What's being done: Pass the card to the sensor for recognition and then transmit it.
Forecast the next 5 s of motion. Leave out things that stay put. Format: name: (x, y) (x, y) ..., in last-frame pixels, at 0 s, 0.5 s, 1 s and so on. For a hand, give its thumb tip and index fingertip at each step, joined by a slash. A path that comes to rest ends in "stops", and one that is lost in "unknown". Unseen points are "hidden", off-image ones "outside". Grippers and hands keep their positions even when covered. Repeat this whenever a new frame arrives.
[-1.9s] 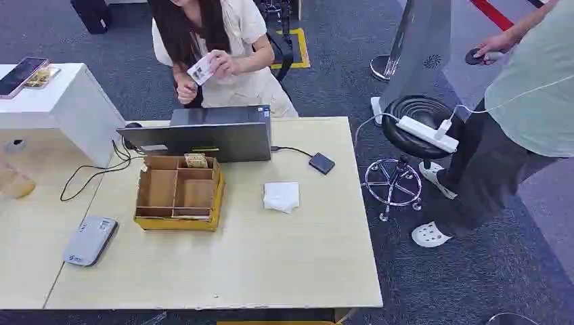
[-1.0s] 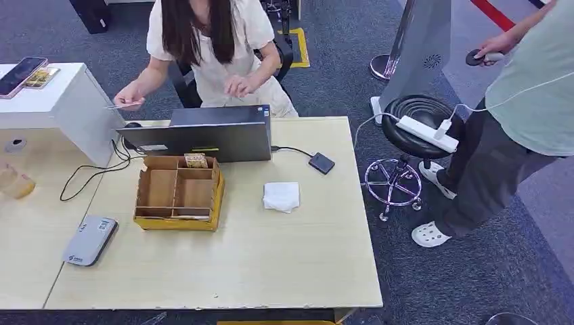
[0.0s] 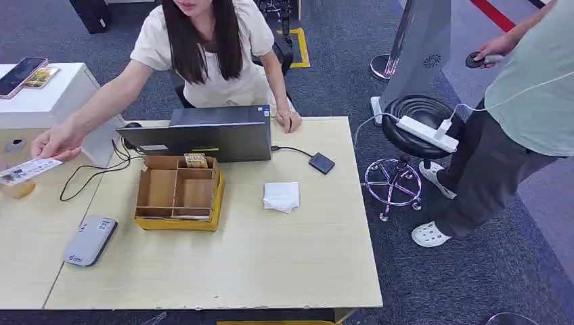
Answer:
white printed card: (28, 171) (19, 187) (19, 194) (19, 201) (19, 207) (17, 206) (15, 205) (14, 207) (10, 208) (7, 208) hidden
five-fingered robot hand: outside outside outside outside (12, 209)/(15, 197) (8, 211)/(11, 197) (3, 213)/(6, 198) (3, 217)/(2, 201) (2, 218)/(1, 202) (10, 215)/(12, 201) (31, 208)/(40, 195)
seated person's left hand (as seen in image): (46, 154)/(34, 156) (32, 170)/(23, 170) (38, 174)/(30, 175) (44, 179)/(37, 181) (58, 177)/(53, 180) (108, 147)/(105, 151) (158, 116)/(156, 122) (192, 97)/(192, 103) (195, 95)/(195, 101) (197, 95)/(197, 101) (199, 96)/(198, 102)

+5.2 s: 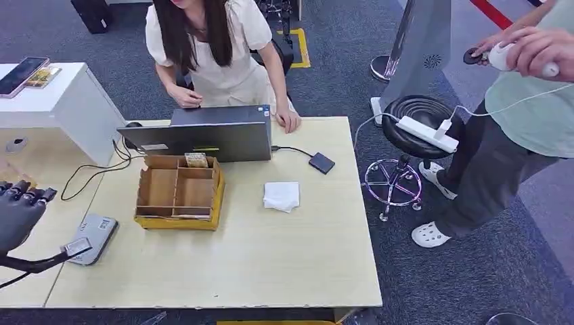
white VR controller: (520, 60) (512, 64) (503, 67) (491, 74) (468, 94) (462, 108) (462, 117) (461, 125) (460, 129) (457, 127) (456, 111)
five-fingered robot hand: (39, 205)/(52, 192) (61, 215)/(73, 202) (83, 225)/(94, 212) (100, 233)/(110, 220) (100, 233)/(110, 221) (103, 234)/(112, 222) (105, 235)/(115, 224) (108, 236)/(118, 225) (107, 237)/(117, 227) (103, 240)/(113, 231) (100, 242)/(110, 233)
standing person's right hand (as seen in image): (507, 41)/(500, 45) (497, 44)/(491, 48) (488, 46)/(483, 51) (477, 53)/(471, 59) (456, 76)/(448, 82) (450, 90)/(441, 99) (448, 100)/(440, 109) (447, 109)/(439, 119) (445, 114)/(437, 125) (442, 112)/(434, 122) (441, 95)/(432, 107)

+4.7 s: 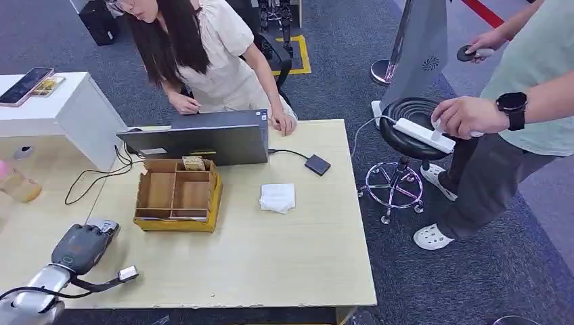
white printed card: (96, 231) (94, 234) (92, 237) hidden (22, 167) (25, 144) (49, 139) (57, 120) (62, 93) (65, 72) (61, 74)
white VR controller: (456, 125) (456, 102) (456, 84) hidden hidden hidden hidden hidden hidden hidden hidden
five-fingered robot hand: (101, 242)/(111, 233) (99, 243)/(109, 234) (92, 240)/(102, 231) (58, 213)/(67, 201) (16, 170)/(24, 158) (15, 149)/(24, 136) (39, 143)/(47, 132) (55, 136)/(53, 121) (51, 140)/(26, 118) (45, 148)/(3, 122) (30, 158)/(2, 145)
seated person's left hand (as seen in image): (198, 104)/(196, 110) (198, 104)/(196, 109) (197, 103)/(196, 108) (194, 98)/(193, 104) (146, 93)/(141, 98) (89, 103)/(83, 105) (61, 135)/(56, 132) (72, 116)/(66, 109) (70, 85)/(62, 82) (67, 61)/(59, 61) (70, 61)/(63, 60)
standing person's right hand (as seen in image): (440, 110)/(431, 120) (442, 86)/(432, 97) (459, 54)/(452, 65) (523, 3)/(529, 11) outside outside outside outside outside outside outside

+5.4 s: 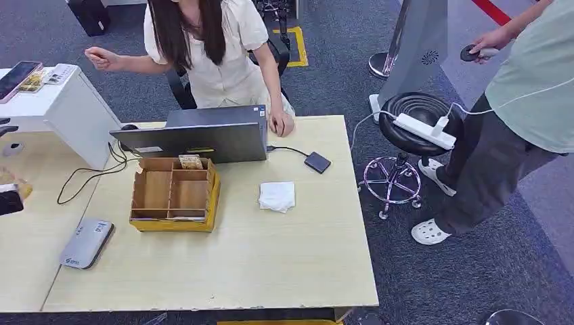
five-fingered robot hand: (16, 128)/(9, 120) (21, 201)/(38, 167) (25, 274)/(67, 214) (73, 279)/(104, 222) (122, 284)/(141, 229) (148, 279)/(159, 226) (160, 267)/(165, 215) (171, 255)/(171, 203) (179, 243)/(177, 191) (177, 242)/(175, 191) (175, 235)/(174, 198)
seated person's left hand (as seen in image): (91, 57)/(86, 52) (123, 82)/(117, 81) (154, 108)/(147, 110) (157, 110)/(150, 112) (159, 111)/(154, 114) stops
standing person's right hand (as seen in image): outside outside outside outside outside outside outside (531, 0)/(537, 3) (505, 0)/(500, 3) (507, 0)/(500, 6) outside

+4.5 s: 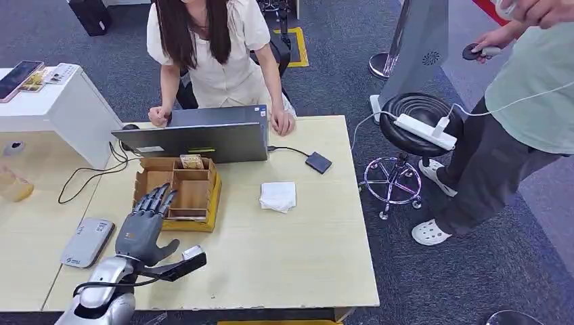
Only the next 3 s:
yellow-brown card: (156, 218) (164, 218) (171, 219) (178, 219) (151, 170) (123, 121) (106, 92)
five-fingered robot hand: (177, 242)/(175, 191) (175, 235)/(174, 198) (173, 228)/(173, 206) (171, 222)/(172, 213) (142, 174)/(142, 165) (112, 126)/(111, 117) (94, 98)/(93, 89)
seated person's left hand (as seen in image): (161, 112)/(156, 115) (161, 112)/(156, 115) (161, 112)/(156, 115) (161, 112)/(156, 115) (141, 103)/(139, 108) (121, 93)/(122, 101) (109, 87)/(111, 97)

